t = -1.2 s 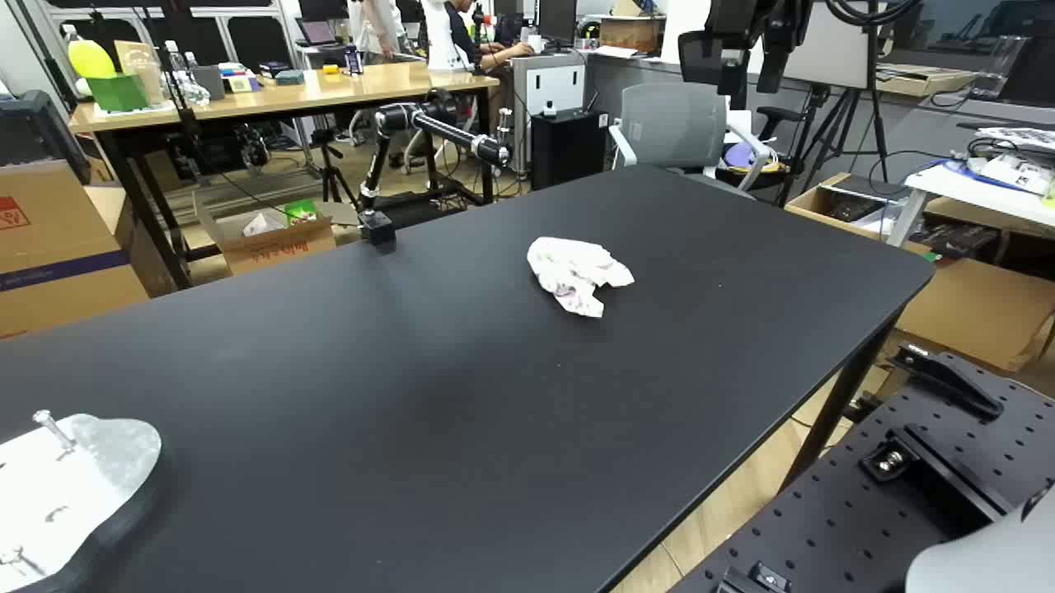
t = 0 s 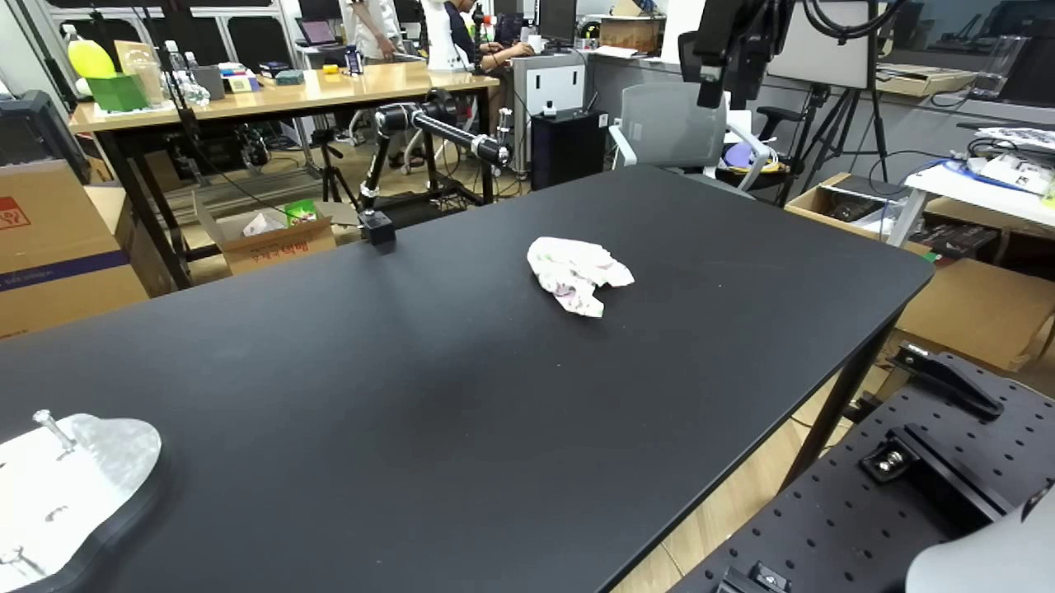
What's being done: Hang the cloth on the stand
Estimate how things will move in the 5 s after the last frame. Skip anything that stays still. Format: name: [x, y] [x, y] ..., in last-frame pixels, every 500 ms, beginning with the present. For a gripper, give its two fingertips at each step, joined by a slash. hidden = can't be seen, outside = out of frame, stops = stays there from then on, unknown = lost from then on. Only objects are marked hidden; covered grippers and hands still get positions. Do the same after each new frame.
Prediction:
white patterned cloth: [577, 272] [577, 272] [577, 272] [577, 272] [577, 272] [577, 273] [568, 227] [538, 161] [504, 92] [516, 91] [535, 117]
black robot gripper: [707, 105]/[737, 107] [662, 191]/[692, 170] [630, 248]/[654, 224] [602, 264]/[618, 242] [578, 271]/[587, 252] [574, 267]/[579, 260] [569, 185]/[574, 178] outside outside outside [527, 26]/[534, 21]

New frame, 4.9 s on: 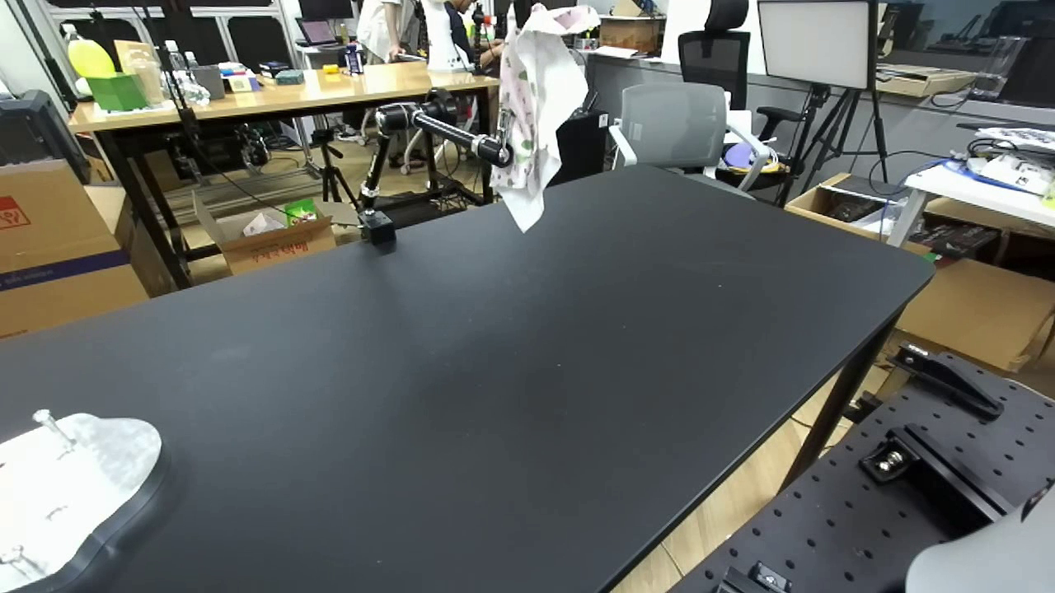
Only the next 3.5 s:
white patterned cloth: [537, 109] [528, 138] [516, 129] [518, 146] [518, 158] stops
black robot gripper: [534, 15]/[541, 10] [509, 52]/[516, 47] [486, 43]/[493, 38] [471, 65]/[478, 60] [463, 94]/[471, 87] [456, 120]/[469, 112] [450, 146]/[466, 137] [445, 163]/[465, 153]

